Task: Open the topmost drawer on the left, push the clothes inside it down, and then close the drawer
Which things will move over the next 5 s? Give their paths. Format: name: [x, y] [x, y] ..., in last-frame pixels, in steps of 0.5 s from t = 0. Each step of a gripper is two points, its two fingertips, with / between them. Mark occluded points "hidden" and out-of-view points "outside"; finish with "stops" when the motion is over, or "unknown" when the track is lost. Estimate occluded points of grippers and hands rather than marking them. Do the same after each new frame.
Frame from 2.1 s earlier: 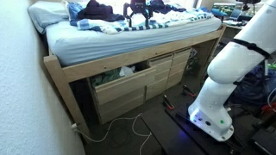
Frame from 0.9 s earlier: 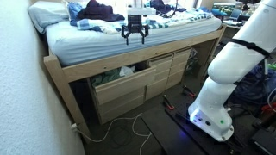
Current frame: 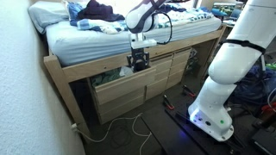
gripper: [144, 68]/[134, 71] [143, 71]/[137, 73] [136, 75]/[136, 75] [136, 78]/[136, 78] [132, 75]/[132, 75] [129, 74]/[128, 74] [126, 70]/[126, 71] [125, 75]/[125, 75] stops

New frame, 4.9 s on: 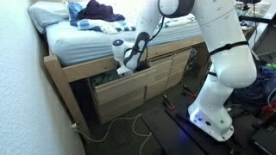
light wooden drawer: [122, 82] [122, 82] [122, 82] [122, 82] [123, 83] [124, 84] [127, 86] [128, 88] stops
green garment: [107, 77] [107, 77] [107, 77] [107, 77] [107, 78] [108, 79] [111, 81] [113, 83] stops
white garment: [128, 73] [128, 73] [128, 73] [128, 73] [128, 74] [130, 75] [134, 77] stops
gripper: [123, 74]/[123, 74] [123, 74]/[123, 75] [122, 75]/[122, 75] [122, 76]/[122, 76] [123, 77]/[122, 77] [124, 79]/[123, 79] [127, 84]/[127, 84] [130, 85]/[130, 85] [131, 84]/[131, 84] [127, 79]/[127, 79] [121, 77]/[121, 77]

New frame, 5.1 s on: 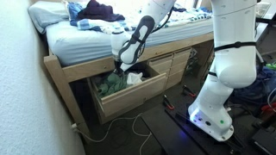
gripper: [121, 76]/[120, 76] [118, 68]/[118, 68] [113, 68]/[112, 68] [110, 73]/[110, 73] [113, 77]/[113, 77] [118, 79]/[118, 79] [121, 80]/[121, 80] [125, 81]/[125, 81] [130, 81]/[130, 81] [133, 81]/[133, 81] [132, 82]/[132, 82]

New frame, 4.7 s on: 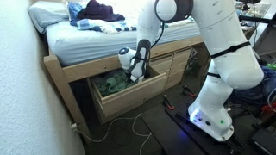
gripper: [132, 82]/[132, 82] [132, 81]/[132, 82] [131, 83]/[131, 83] [131, 85]/[131, 85] [131, 85]/[131, 85] [130, 83]/[130, 84] [130, 83]/[130, 83] [132, 82]/[131, 82] [131, 83]/[131, 83] [126, 85]/[126, 85] [118, 88]/[118, 88]

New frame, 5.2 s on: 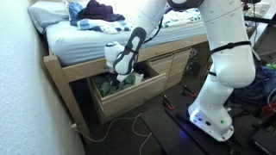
gripper: [117, 88]/[117, 88] [114, 88]/[114, 88] [117, 91]/[117, 91] [120, 89]/[120, 89] [121, 89]/[121, 89] [121, 89]/[121, 89] [121, 86]/[121, 86] [127, 85]/[127, 86] [128, 86]/[128, 86] [126, 91]/[125, 91] [128, 94]/[128, 94]

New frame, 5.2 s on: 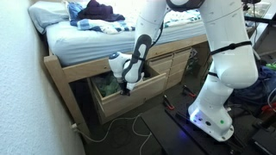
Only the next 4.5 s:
light wooden drawer: [129, 88] [128, 87] [127, 87] [127, 86] [126, 86] [125, 84] [123, 83] [122, 82] stops
green garment: [116, 85] [114, 84] [113, 83] [113, 83] [112, 82] [110, 80] [109, 79] [108, 78] stops
gripper: [128, 95]/[128, 95] [128, 92]/[128, 92] [132, 90]/[132, 90] [132, 93]/[132, 94] [130, 92]/[130, 92] [128, 89]/[127, 89] [125, 87]/[125, 87] [124, 85]/[124, 85] stops

